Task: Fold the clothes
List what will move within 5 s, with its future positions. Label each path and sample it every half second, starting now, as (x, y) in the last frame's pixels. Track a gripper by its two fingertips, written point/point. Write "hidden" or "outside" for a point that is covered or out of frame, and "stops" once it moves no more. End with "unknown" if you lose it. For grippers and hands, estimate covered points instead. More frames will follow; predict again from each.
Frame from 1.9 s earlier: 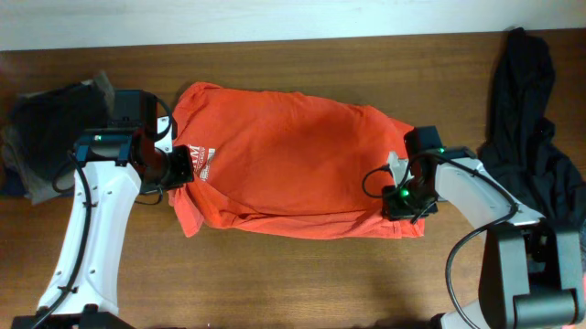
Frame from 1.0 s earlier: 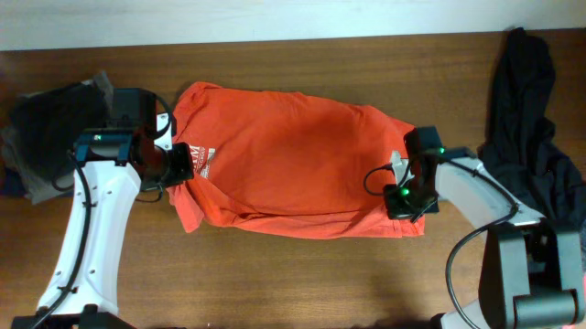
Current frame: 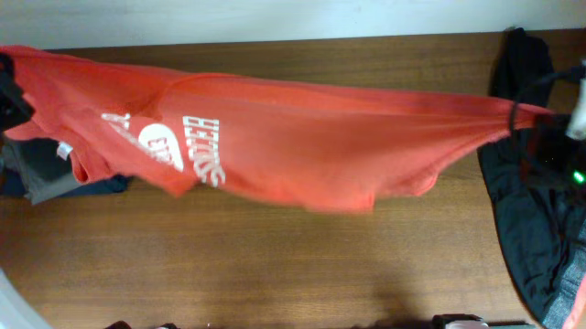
red t-shirt: (261, 137) (265, 153) (270, 151) (279, 154) (275, 137) (317, 73) (320, 119) (316, 148) (317, 166) (318, 163) (320, 154)
robot's left gripper: (9, 72)/(9, 72) outside (9, 85)/(10, 85) (19, 78)/(19, 78) outside (117, 28)/(117, 28) (208, 155)/(208, 155) (205, 222)/(205, 222) (200, 253)/(200, 253) (190, 217)/(190, 217) (194, 191)/(194, 191)
robot's right gripper: (537, 121)/(538, 121) (569, 117)/(569, 117) outside outside (455, 59)/(456, 59) (577, 49)/(578, 49) (477, 166)/(477, 166) (464, 215)/(465, 215) (475, 233)/(476, 233) (484, 215)/(485, 215) (476, 193)/(477, 193)

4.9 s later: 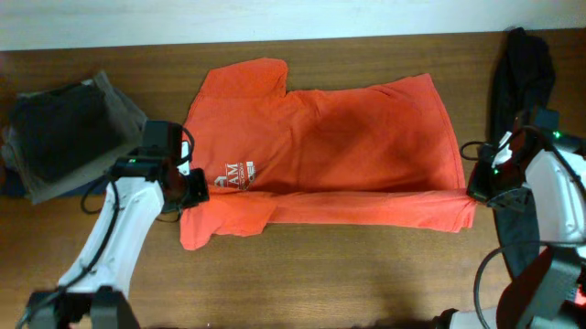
robot's left gripper: (193, 196)/(193, 196) (194, 179)/(194, 179) (194, 175)/(194, 175) (194, 169)/(194, 169) (181, 177)/(205, 170) (180, 187)/(205, 181) (180, 189)/(205, 183) (181, 192)/(206, 185) (180, 192)/(210, 184) (180, 191)/(208, 184) (204, 177)/(228, 174)
robot's right gripper: (477, 199)/(477, 199) (476, 174)/(476, 174) (468, 168)/(468, 168) (455, 164)/(456, 164) (445, 173)/(460, 178) (444, 176)/(458, 181) (445, 158)/(453, 161) (426, 156)/(433, 158) (430, 163)/(437, 166) (463, 127)/(474, 130) (461, 130)/(473, 133)

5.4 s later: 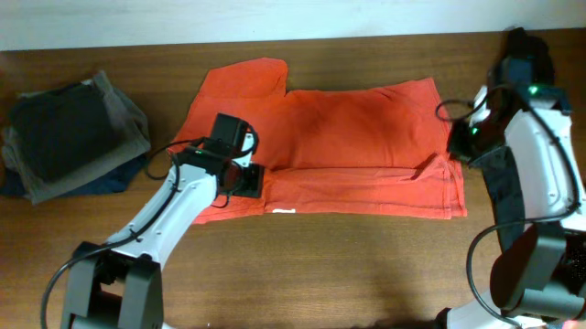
robot's left gripper: (237, 181)/(261, 183) (249, 182)/(272, 186) (253, 185)/(271, 188) (263, 183)/(263, 183) (252, 138)/(255, 139) (235, 157)/(253, 160) (224, 166)/(244, 170) (244, 157)/(265, 160) (260, 165)/(268, 166) (267, 118)/(267, 118) (234, 142)/(251, 147)
robot's right gripper: (449, 158)/(459, 162) (425, 199)/(436, 203) (424, 203)/(435, 207) stops

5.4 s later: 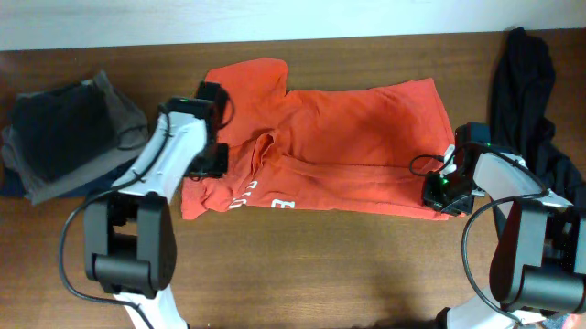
red t-shirt: (319, 148) (319, 148) (311, 154) (297, 166) (293, 172) (293, 173) (293, 174) (294, 176) (303, 183) stops
robot's left gripper: (195, 175)/(212, 175) (191, 197)/(207, 195) (183, 213)/(185, 213) (162, 225)/(164, 225) (159, 240)/(162, 240) (146, 217)/(170, 211) (162, 187)/(191, 175) (169, 193)/(197, 182) (168, 196)/(197, 185) (159, 138)/(190, 131) (170, 100)/(200, 98)
robot's right gripper: (423, 204)/(434, 208) (423, 204)/(434, 208) (423, 204)/(434, 208) (424, 205)/(435, 209) (443, 230)/(449, 233) (450, 196)/(460, 201) (417, 186)/(429, 189) (418, 209)/(427, 211) (446, 231)/(454, 233) (457, 213)/(472, 218) (457, 196)/(493, 210)

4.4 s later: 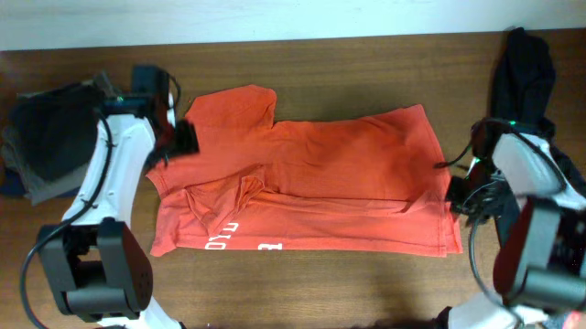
robot's left gripper: (162, 157)/(192, 149) (169, 103)/(201, 101) (174, 95)/(203, 93) (178, 106)/(205, 104) (198, 110)/(199, 110) (197, 105)/(197, 105) (200, 96)/(200, 96) (201, 100)/(201, 100) (202, 101)/(202, 101) (200, 105)/(200, 105) (197, 102)/(197, 102)
robot's right gripper: (454, 222)/(464, 225) (457, 195)/(493, 209) (457, 196)/(493, 210) (457, 197)/(493, 211) (458, 190)/(493, 204) (450, 137)/(484, 148) (408, 114)/(440, 120) (398, 113)/(428, 117) (400, 109)/(427, 112) (412, 109)/(412, 109) (422, 118)/(422, 118)

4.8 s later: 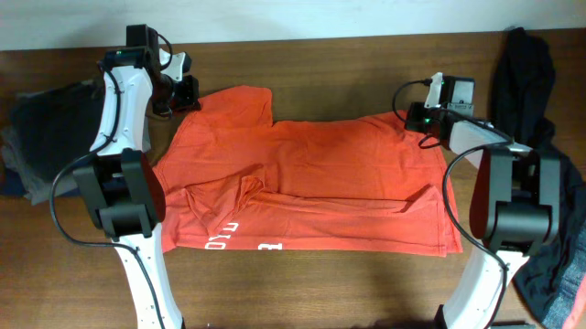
red t-shirt: (303, 183) (303, 185) (305, 199) (306, 206) (307, 211) stops
robot's left gripper: (200, 105)/(200, 105) (179, 111)/(179, 111) (174, 139)/(174, 139) (159, 144)/(159, 144) (175, 194)/(175, 194) (168, 218)/(168, 218) (162, 210)/(169, 207) (181, 193)/(187, 191) (220, 180)/(226, 179) (245, 185)/(251, 185) (246, 192)/(253, 192)
robot's right gripper: (413, 115)/(413, 115) (451, 127)/(451, 127) (454, 167)/(454, 168) (465, 194)/(465, 194) (465, 202)/(465, 202) (466, 207)/(466, 207) (467, 211)/(467, 211) (467, 214)/(467, 214) (456, 222)/(471, 229) (449, 224)/(472, 235) (438, 203)/(467, 214)

